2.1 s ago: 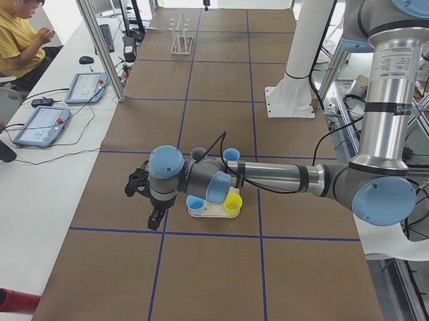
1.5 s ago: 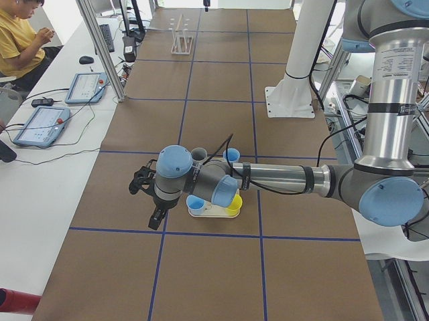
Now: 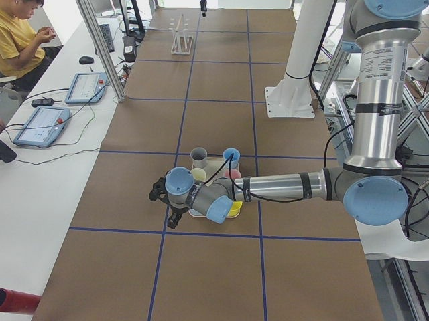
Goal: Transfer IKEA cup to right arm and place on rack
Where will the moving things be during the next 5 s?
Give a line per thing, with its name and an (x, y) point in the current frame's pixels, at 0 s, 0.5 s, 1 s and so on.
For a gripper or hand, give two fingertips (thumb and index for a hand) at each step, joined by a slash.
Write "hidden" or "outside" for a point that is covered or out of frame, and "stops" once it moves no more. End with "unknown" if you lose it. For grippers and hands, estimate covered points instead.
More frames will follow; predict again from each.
hand on the right: (48, 28)/(52, 29) (47, 28)/(52, 29) (47, 28)/(51, 28) (46, 28)/(50, 28) (46, 28)/(50, 28) (47, 29)/(51, 29) (47, 29)/(51, 29) (47, 29)/(51, 29) (48, 29)/(52, 30) (50, 32)/(55, 33) (54, 34)/(58, 36)
robot's left gripper: (176, 223)/(187, 204) (182, 217)/(192, 199) (190, 219)/(199, 202) (194, 213)/(196, 208) (189, 199)/(189, 199) (177, 186)/(177, 186) (175, 144)/(176, 144) (188, 107)/(188, 106) (191, 96)/(191, 95) (188, 85)/(188, 84) (184, 74)/(184, 74)
robot's right gripper: (204, 17)/(206, 12) (205, 19)/(206, 14) (205, 19)/(206, 15) (204, 20)/(205, 15) (204, 20)/(204, 16) (201, 27)/(201, 23) (198, 42)/(198, 39) (200, 68)/(199, 65) (198, 74)/(203, 74) (189, 67)/(200, 75) (188, 63)/(200, 74)

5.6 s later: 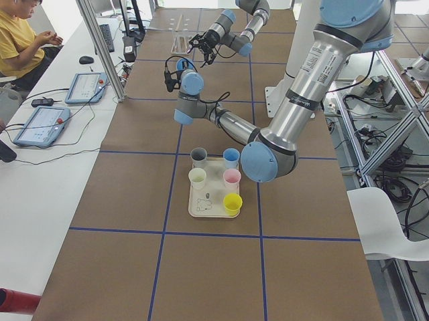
light blue cup: (184, 67) (190, 63) (193, 61) (196, 59) (197, 58) (196, 57) (195, 57) (196, 56) (199, 56) (196, 44) (193, 31)
hand on the left: (54, 34)/(58, 38) (52, 59)/(56, 61) (51, 62)/(55, 64) stops
hand on the right: (58, 37)/(62, 40) (59, 48)/(62, 48) outside outside outside outside outside outside outside outside outside
robot's left gripper: (186, 74)/(186, 73) (193, 71)/(193, 70) (197, 68)/(197, 68) (198, 66)/(198, 66) (198, 66)/(198, 65) (199, 68)/(198, 63) (198, 77)/(197, 62) (198, 80)/(196, 66) (197, 82)/(195, 68) stops
robot's right gripper: (188, 54)/(200, 67) (188, 53)/(200, 66) (187, 53)/(199, 66) (188, 54)/(200, 67) (189, 56)/(197, 66) (190, 57)/(198, 66) (187, 55)/(195, 65) (189, 54)/(194, 62) (193, 51)/(195, 55) (187, 43)/(189, 43) (185, 25)/(187, 22)

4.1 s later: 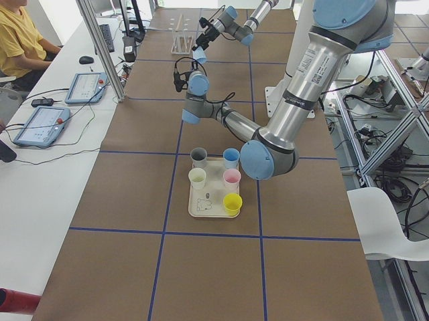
light blue cup: (199, 56) (196, 43) (193, 30) (191, 23) (191, 23) (190, 23) (189, 25) (188, 28) (187, 32) stops
hand on the left: (51, 63)/(55, 64) (51, 63)/(55, 64) (51, 63)/(55, 64) (51, 63)/(55, 64) (51, 63)/(55, 64) (51, 63)/(55, 64) (51, 63)/(55, 64) (52, 52)/(56, 54) (53, 40)/(57, 42) (49, 26)/(52, 28) (31, 9)/(34, 8)
robot's left gripper: (197, 82)/(195, 68) (197, 83)/(195, 68) (196, 83)/(195, 69) (196, 84)/(195, 70) (196, 84)/(195, 70) (196, 83)/(195, 69) (197, 83)/(195, 69) (197, 83)/(195, 69) (196, 83)/(195, 69) (196, 83)/(195, 69) (189, 88)/(188, 74)
robot's right gripper: (192, 50)/(194, 54) (187, 41)/(188, 40) (186, 23)/(187, 20) (186, 17)/(188, 13) (186, 19)/(188, 15) (185, 19)/(187, 15) (184, 20)/(186, 16) (183, 23)/(185, 18) (182, 25)/(184, 21) (182, 27)/(184, 21) (183, 31)/(185, 25)

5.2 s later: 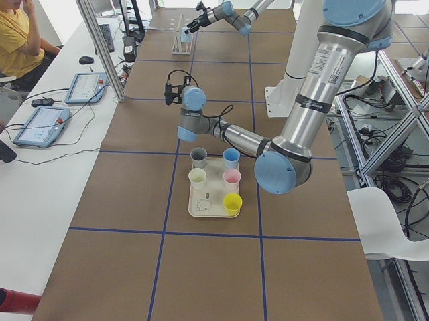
yellow cup: (233, 204) (233, 204) (233, 204) (233, 204) (233, 204) (233, 204) (233, 204) (233, 204) (233, 204) (224, 192) (206, 169)
hand on the left: (25, 3)/(27, 0) (24, 2)/(26, 0) (23, 2)/(25, 0) (26, 4)/(29, 3) (31, 7)/(35, 7) outside outside (59, 44)/(62, 48) (61, 23)/(65, 26) outside outside
robot's left gripper: (185, 97)/(185, 83) (179, 124)/(182, 110) (175, 156)/(181, 142) (191, 189)/(197, 174) (220, 206)/(225, 190) (232, 216)/(234, 200) (229, 216)/(231, 200) (231, 215)/(233, 202) (233, 210)/(233, 208) (232, 200)/(232, 199) (203, 177)/(203, 177)
robot's right gripper: (184, 33)/(187, 27) (189, 35)/(191, 31) (194, 42)/(195, 39) (194, 49)/(195, 45) (194, 52)/(196, 48) (194, 55)/(197, 52) (195, 56)/(198, 53) (195, 56)/(198, 53) (195, 56)/(198, 53) (195, 57)/(197, 54) (198, 61)/(199, 60)

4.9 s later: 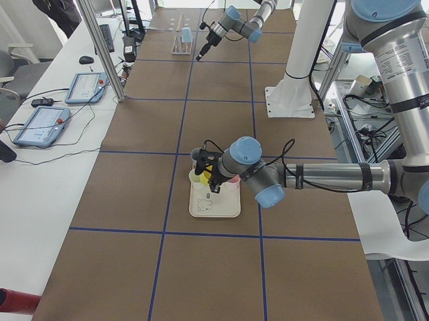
yellow cup: (209, 175) (189, 139) (179, 104) (188, 75) (192, 59) (196, 43) (198, 38) (199, 37) (200, 36) stops
robot's left gripper: (210, 183)/(211, 182) (177, 146)/(177, 146) (177, 112)/(177, 111) (183, 85)/(183, 85) (192, 64)/(191, 64) (200, 51)/(200, 50) (200, 46)/(200, 45) (201, 47)/(201, 47) (201, 46)/(201, 45) (201, 44)/(200, 43) (199, 42)/(199, 41)
robot's right gripper: (197, 60)/(199, 58) (201, 65)/(203, 68) (201, 58)/(206, 67) (198, 47)/(204, 59) (185, 36)/(194, 48) (180, 28)/(190, 41) (181, 22)/(191, 37) (182, 22)/(192, 37) (183, 22)/(193, 37) (185, 24)/(195, 39) (187, 25)/(197, 40)

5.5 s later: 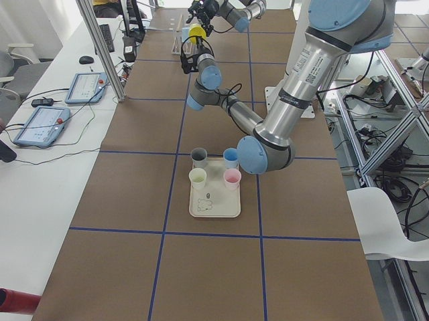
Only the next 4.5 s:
yellow cup: (197, 33) (197, 33) (197, 34) (198, 34) (198, 34) (193, 33) (187, 32) (186, 28) (185, 22) (185, 18)
robot's left gripper: (198, 42)/(198, 42) (198, 42)/(198, 42) (198, 42)/(198, 42) (198, 42)/(198, 41) (199, 46)/(197, 37) (199, 50)/(197, 36) (196, 51)/(193, 37) (194, 52)/(191, 38) (193, 55)/(190, 41) (193, 57)/(190, 43)
robot's right gripper: (187, 24)/(198, 39) (189, 25)/(199, 40) (189, 26)/(199, 41) (190, 28)/(198, 40) (190, 28)/(198, 39) (189, 29)/(196, 39) (183, 27)/(189, 36) (175, 21)/(179, 26) (177, 15)/(179, 14) (184, 14)/(186, 10)

